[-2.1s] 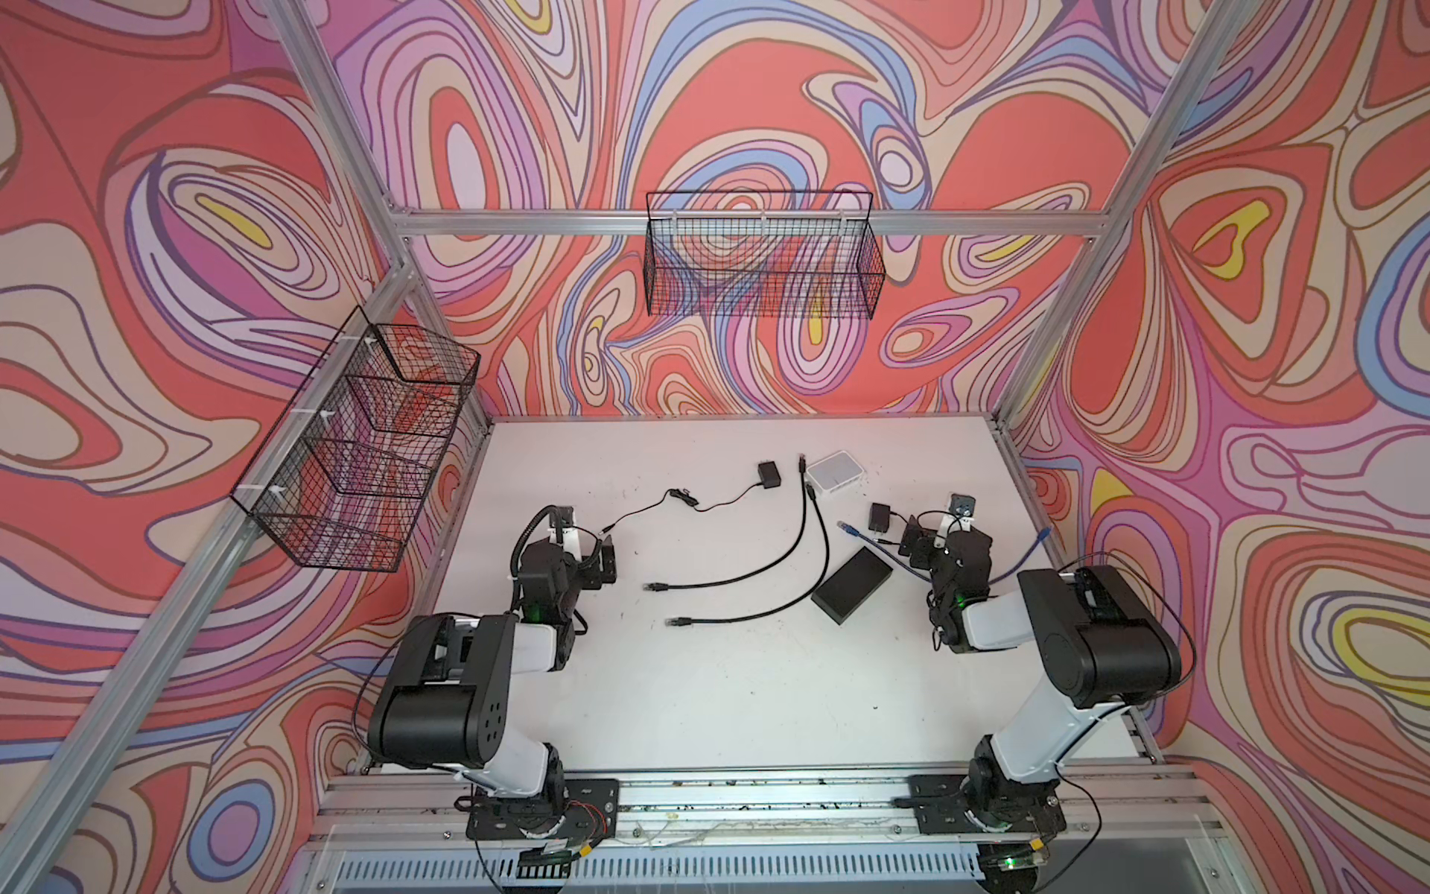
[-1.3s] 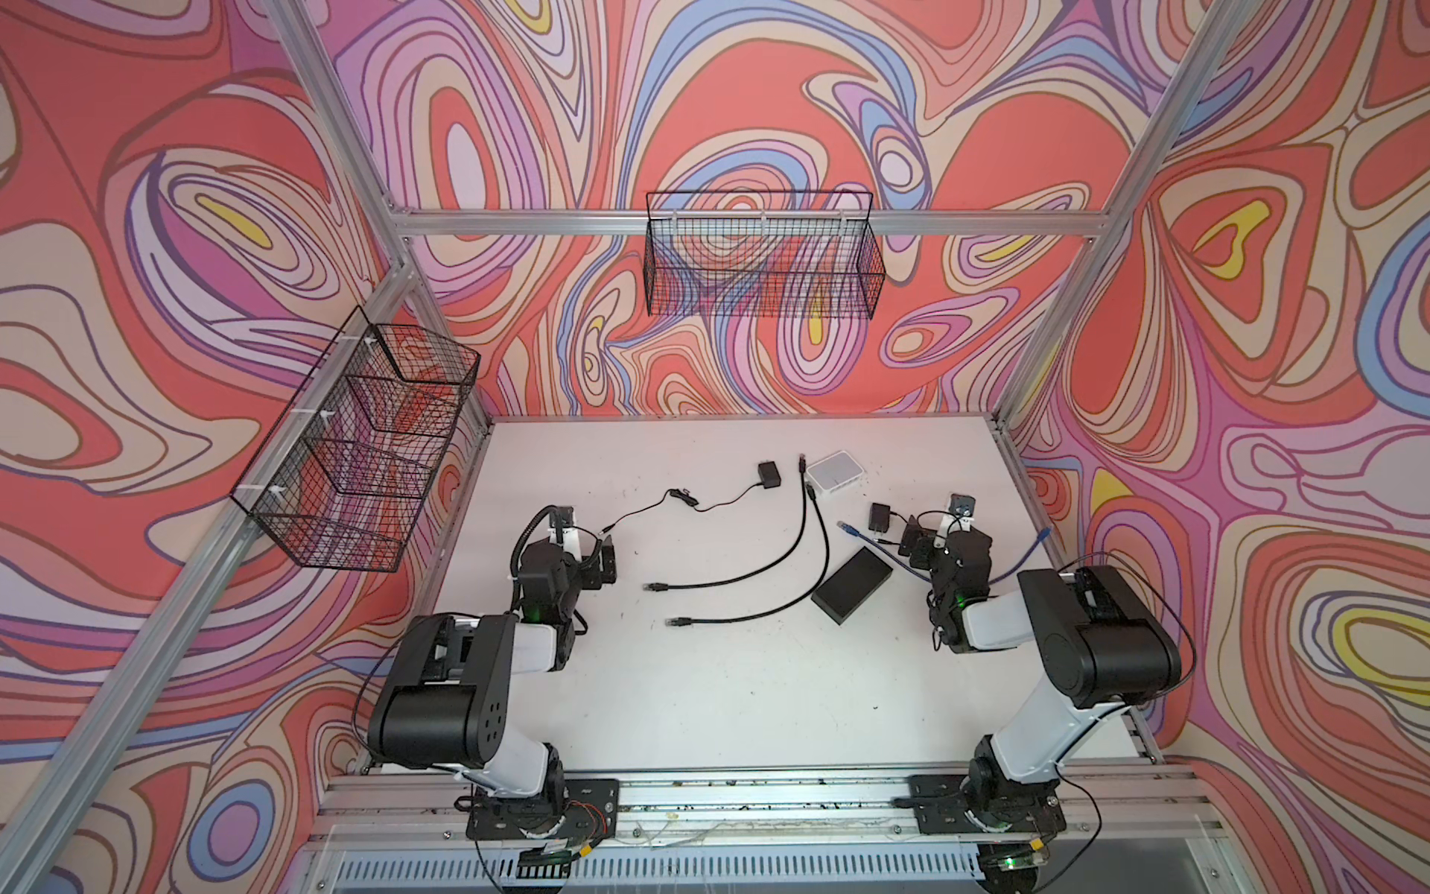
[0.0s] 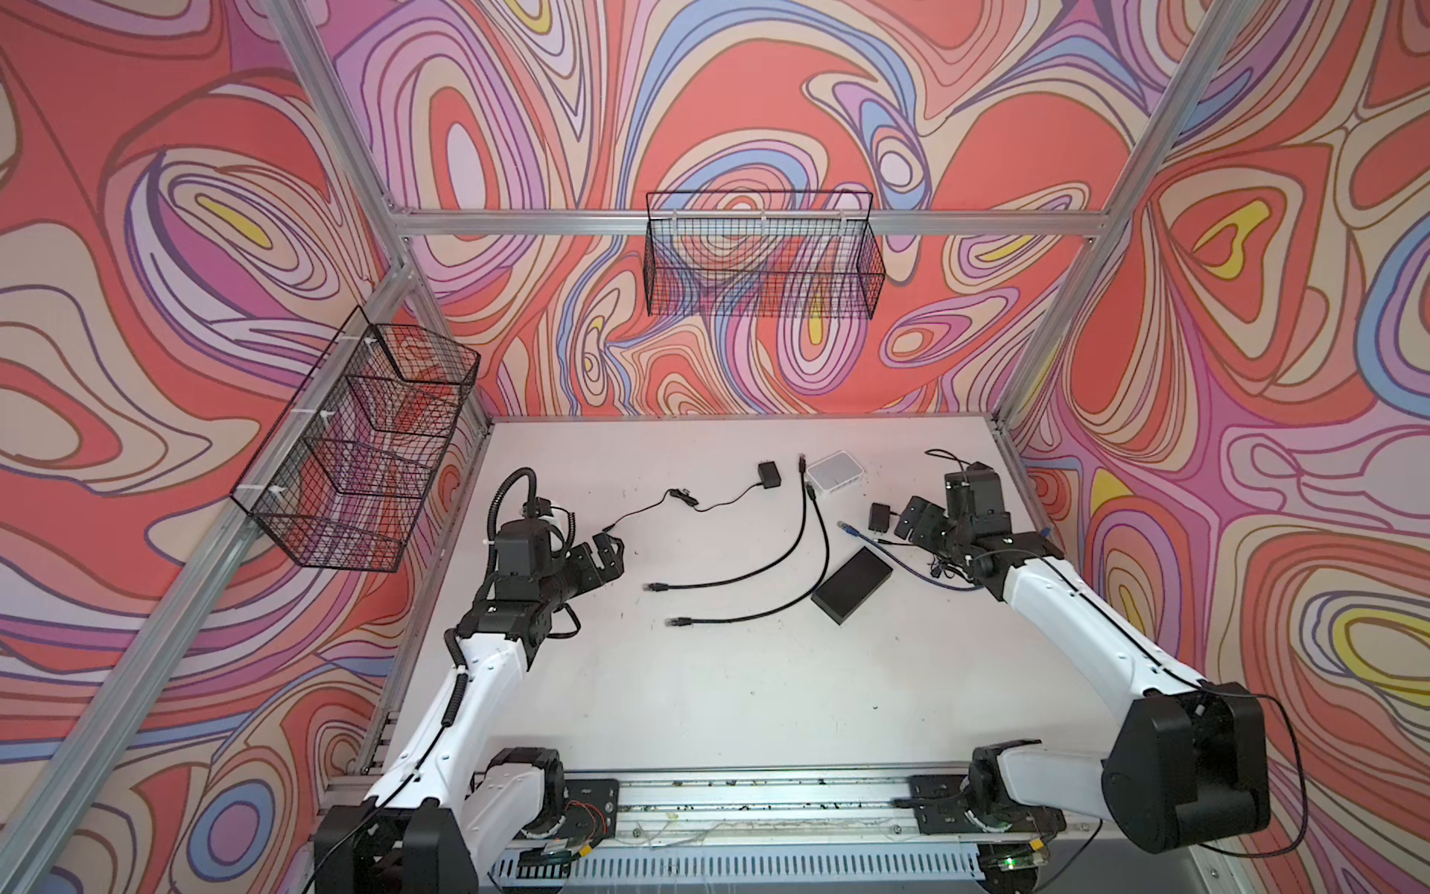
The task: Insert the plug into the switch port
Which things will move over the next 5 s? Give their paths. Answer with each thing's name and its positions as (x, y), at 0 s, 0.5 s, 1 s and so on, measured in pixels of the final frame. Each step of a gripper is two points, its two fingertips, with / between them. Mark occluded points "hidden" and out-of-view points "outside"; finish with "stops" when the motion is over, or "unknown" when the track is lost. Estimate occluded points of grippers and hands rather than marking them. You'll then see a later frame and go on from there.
black network switch: (851, 583) (851, 583) (851, 583) (851, 583) (851, 578) (851, 565) (813, 559) (778, 568) (757, 577) (735, 565) (722, 559)
robot's left gripper: (575, 563)/(622, 544) (598, 602)/(641, 576) (589, 609)/(631, 577) (582, 606)/(627, 574) (576, 605)/(623, 574) (585, 610)/(630, 579) (617, 610)/(658, 581) (666, 577)/(707, 559) (683, 575)/(720, 558) (696, 590)/(731, 573) (706, 568)/(734, 549)
robot's right gripper: (903, 516)/(952, 540) (863, 565)/(913, 591) (834, 569)/(883, 592) (822, 576)/(869, 598) (826, 580)/(859, 596) (829, 573)/(864, 580) (802, 578)/(834, 566) (775, 601)/(798, 573) (768, 613)/(785, 578) (737, 593)/(761, 566) (712, 581)/(741, 563)

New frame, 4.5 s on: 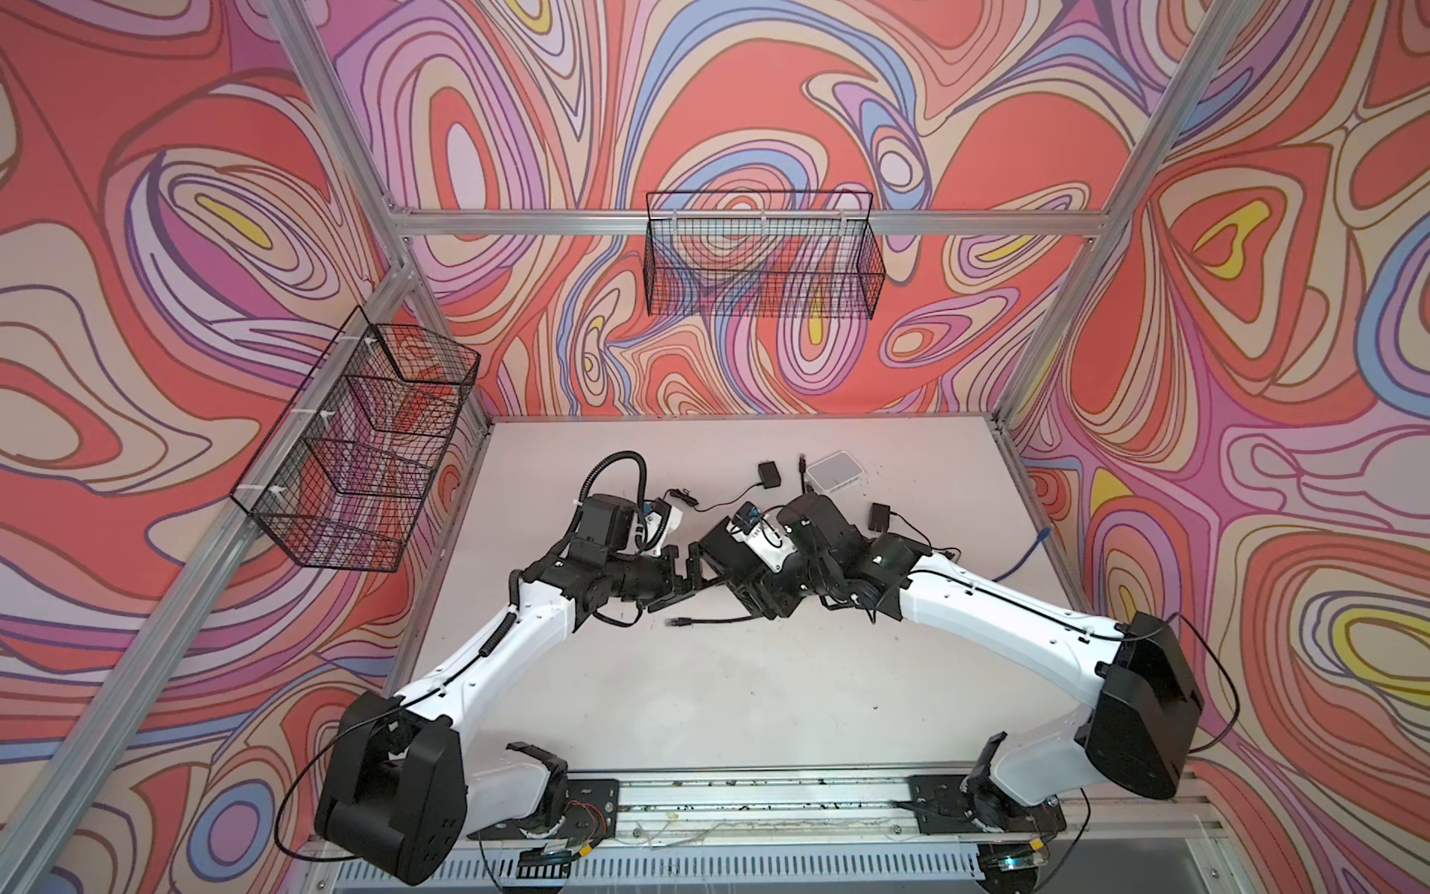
black network switch: (735, 565) (722, 559) (719, 554) (715, 557) (713, 567) (715, 574) (689, 582) (667, 594) stops
robot's left gripper: (696, 590)/(731, 573) (706, 568)/(734, 549) (711, 566)/(730, 550) (718, 562)/(728, 553) (716, 570)/(724, 564) (717, 578)/(726, 571) (690, 585)/(699, 579) (663, 596)/(674, 590) stops
robot's right gripper: (737, 593)/(761, 566) (712, 581)/(741, 563) (712, 573)/(743, 559) (706, 578)/(736, 564) (704, 586)/(734, 573) (715, 586)/(752, 570) (778, 568)/(820, 557) (866, 551)/(906, 549) (892, 544)/(913, 540) stops

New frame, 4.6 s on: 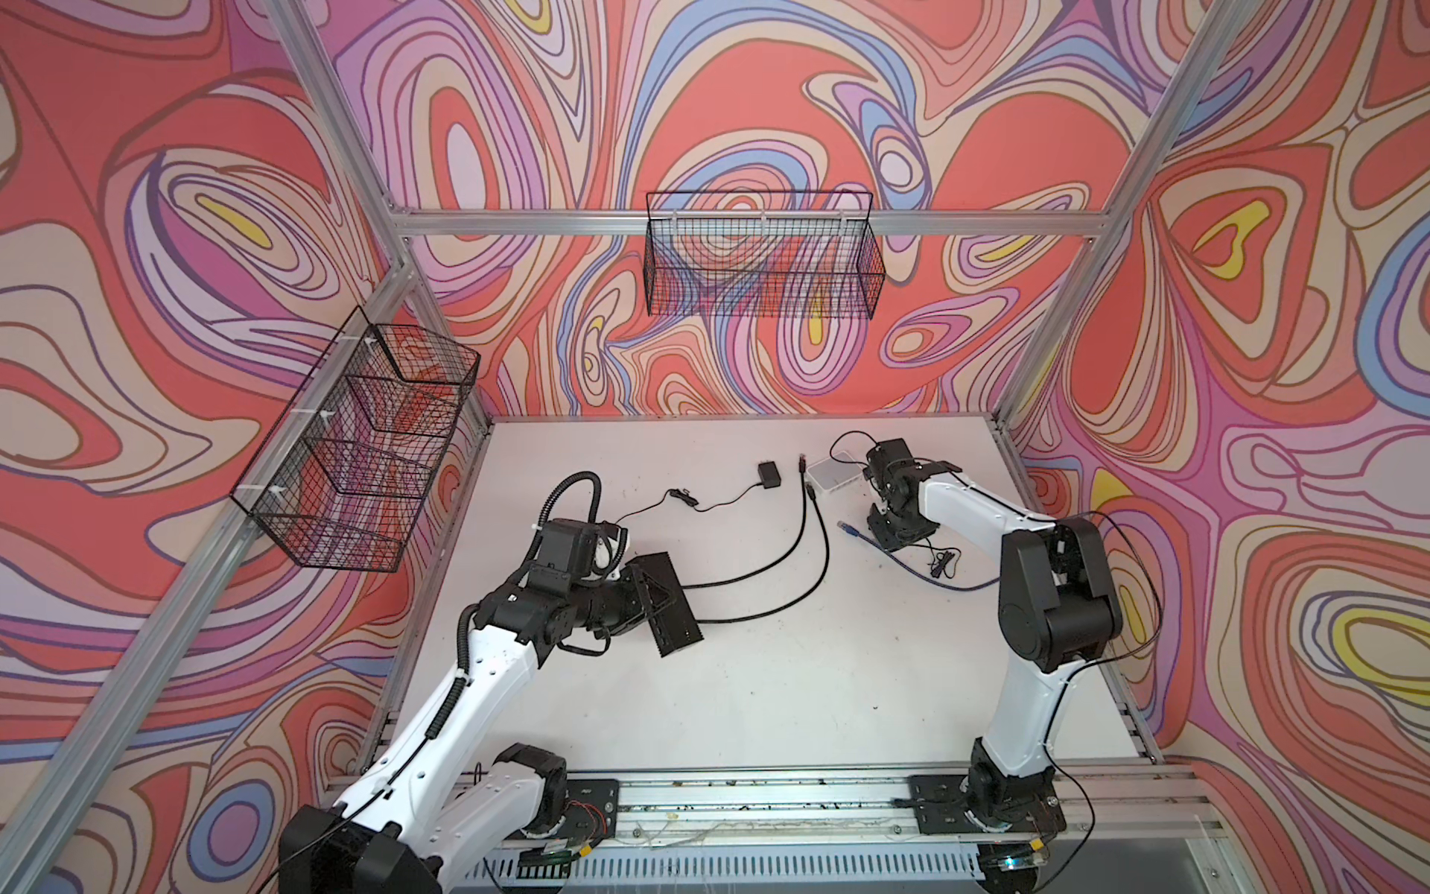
black power adapter with cord: (900, 532) (900, 532) (900, 532) (900, 532) (900, 532) (900, 539) (898, 536) (890, 513) (881, 490) (869, 495) (864, 511)
robot's right gripper: (892, 542)/(909, 535) (890, 544)/(906, 536) (892, 548)/(909, 540) (889, 545)/(900, 540) (882, 545)/(892, 541) (880, 541)/(880, 541) (880, 522)/(880, 522) (884, 474)/(884, 474) (889, 428)/(889, 428) (892, 382)/(892, 382) (883, 387)/(883, 387)

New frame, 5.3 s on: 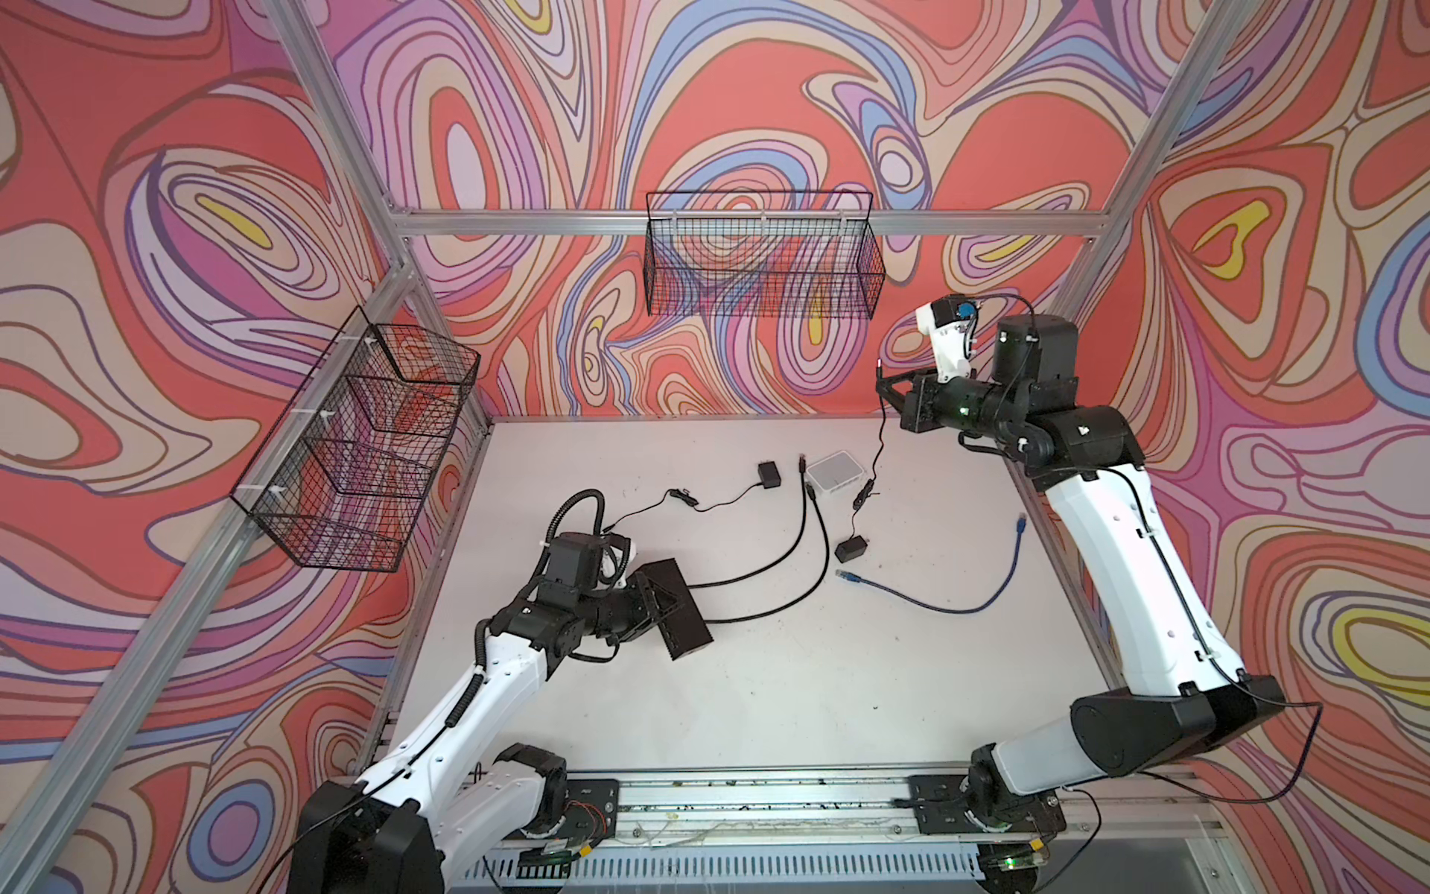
black network switch: (675, 608) (675, 608) (675, 606) (677, 595) (684, 579) (711, 563) (720, 548) (730, 543) stops
black power adapter with cord: (862, 507) (843, 507) (845, 519) (865, 563) (856, 595) (860, 615) (841, 642) (833, 644) (823, 647) (814, 652) (808, 655)
robot's left gripper: (672, 609)/(681, 602) (672, 609)/(681, 602) (672, 606)/(681, 599) (675, 594)/(684, 588) (682, 582)/(691, 575) (710, 566)/(718, 558) (719, 549)/(726, 541) (729, 545)/(735, 537) stops
robot's right gripper: (878, 386)/(878, 386) (871, 373)/(871, 373) (874, 384)/(874, 384) (884, 439)/(884, 439) (846, 545)/(846, 545) (807, 599)/(807, 599) (798, 607)/(798, 607) (782, 619)/(782, 619) (772, 611)/(772, 611) stops

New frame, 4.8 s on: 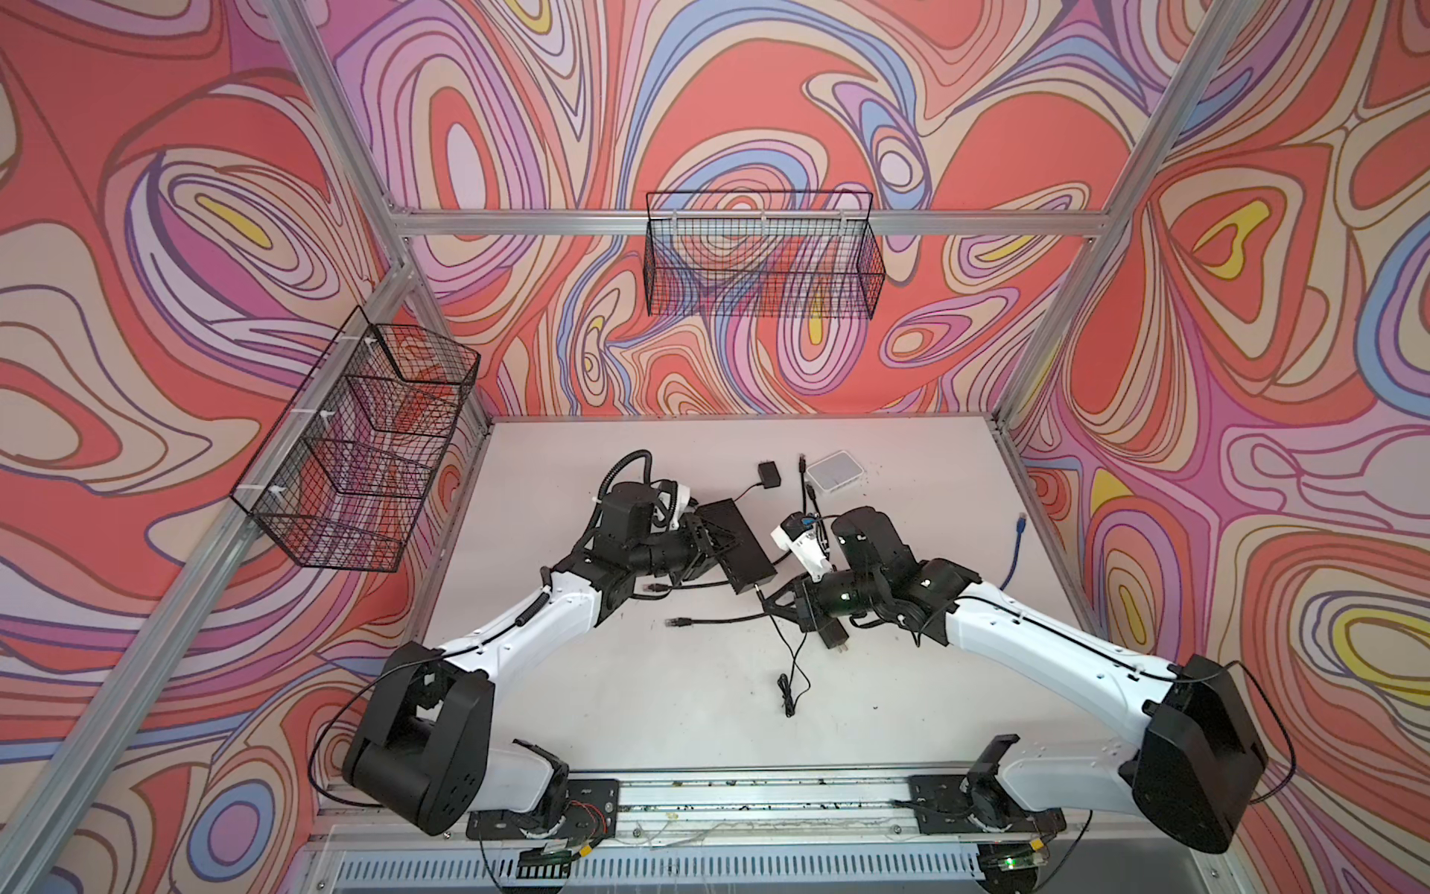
black network switch: (735, 545) (733, 547) (731, 549) (729, 548) (728, 546) (728, 544) (730, 550) (731, 571) (722, 596) (717, 612) (715, 617)
robot's left gripper: (736, 548)/(742, 540) (735, 550)/(741, 542) (732, 554)/(739, 546) (731, 551)/(737, 544) (730, 550)/(736, 544) (731, 550)/(737, 544) (733, 549)/(739, 542) (733, 570)/(741, 562) (718, 609)/(726, 601) (714, 617)/(731, 598) (688, 615)/(717, 592)
robot's right gripper: (765, 607)/(765, 607) (762, 608)/(762, 608) (761, 605)/(761, 605) (760, 601)/(760, 601) (758, 599)/(758, 599) (758, 596)/(758, 596) (754, 588)/(758, 587) (772, 598)/(788, 592) (783, 611)/(805, 606) (766, 635)/(792, 626) (735, 631)/(763, 619)

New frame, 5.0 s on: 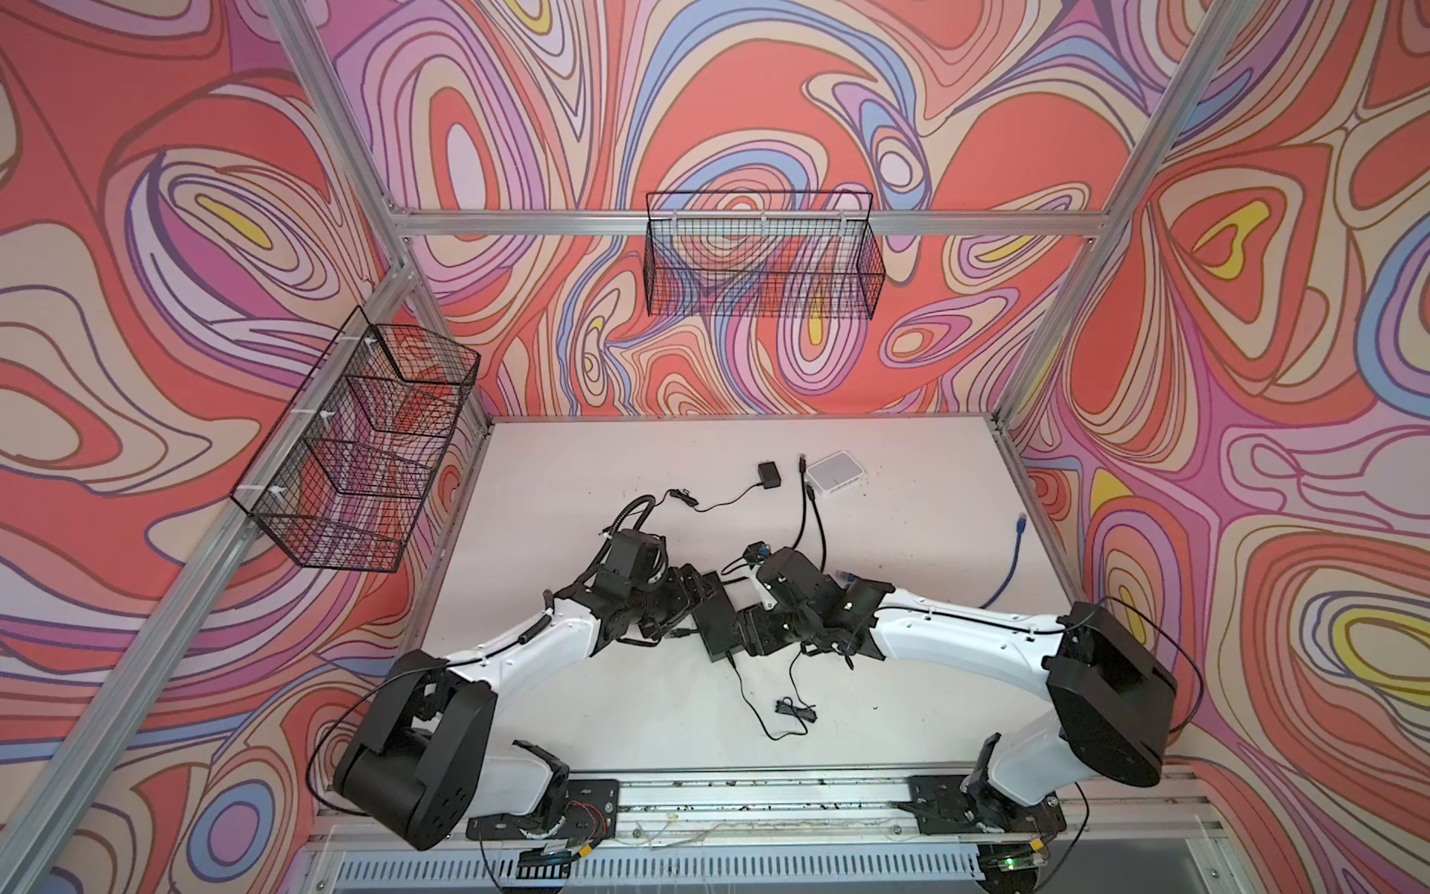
black power adapter with cord: (798, 679) (798, 681) (798, 682) (798, 682) (804, 676) (811, 670) (816, 666) stops
robot's left gripper: (685, 614)/(715, 590) (614, 621)/(650, 590) (600, 636)/(643, 601) (601, 642)/(644, 607) (606, 639)/(649, 607) (631, 620)/(670, 591) (662, 611)/(692, 585) (692, 602)/(715, 584) (704, 601)/(719, 587) (709, 599)/(721, 587) (714, 595)/(720, 589)
robot's right gripper: (732, 631)/(761, 619) (698, 641)/(743, 614) (699, 649)/(744, 620) (704, 649)/(738, 622) (727, 644)/(746, 610) (726, 639)/(735, 598) (730, 647)/(734, 604) (736, 632)/(740, 589) (733, 629)/(735, 586) stops

